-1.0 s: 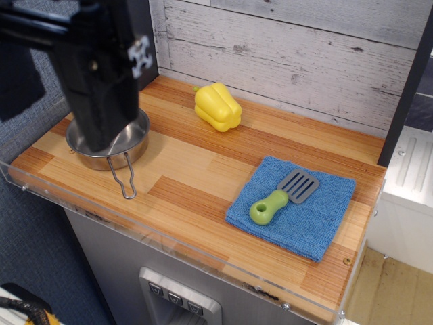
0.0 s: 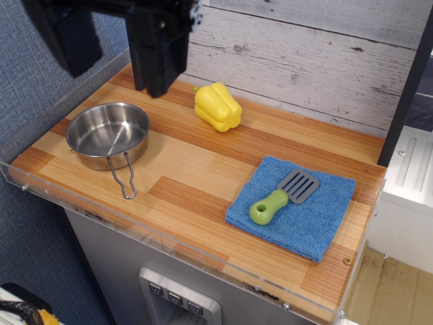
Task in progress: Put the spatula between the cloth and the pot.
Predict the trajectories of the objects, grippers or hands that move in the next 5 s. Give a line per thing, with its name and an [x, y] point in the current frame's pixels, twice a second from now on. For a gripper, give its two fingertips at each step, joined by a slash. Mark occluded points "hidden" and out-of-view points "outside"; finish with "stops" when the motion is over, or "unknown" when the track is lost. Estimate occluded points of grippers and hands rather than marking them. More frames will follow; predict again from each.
green-handled grey spatula: [284, 196] [284, 196] [284, 196] [284, 196] [284, 196] [283, 196] [280, 194] [275, 174] [259, 156] [204, 157] [158, 149]
blue folded cloth: [292, 207] [292, 207] [292, 207] [292, 207] [292, 207] [292, 207] [292, 207] [285, 208] [281, 208] stops
black robot gripper: [80, 73]/[161, 93] [126, 142]/[194, 160] [157, 188]/[220, 201] [201, 176]/[259, 192] [237, 181]/[290, 198] [242, 194]/[289, 210] [246, 207]/[284, 221] [250, 189]/[282, 200] [239, 171]/[267, 180] [183, 171]/[209, 178] [137, 162]/[163, 169]

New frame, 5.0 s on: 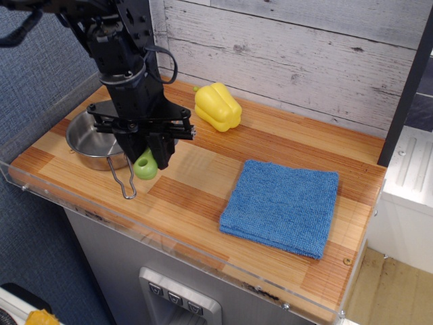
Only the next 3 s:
green-handled grey spatula: [158, 149] [172, 159] [183, 162] stops
black robot gripper: [137, 162]/[163, 169] [152, 172]/[176, 179] [162, 177]/[189, 183] [150, 171]/[190, 176] [139, 166]/[191, 169] [135, 137]/[189, 140] [131, 131]/[185, 133]

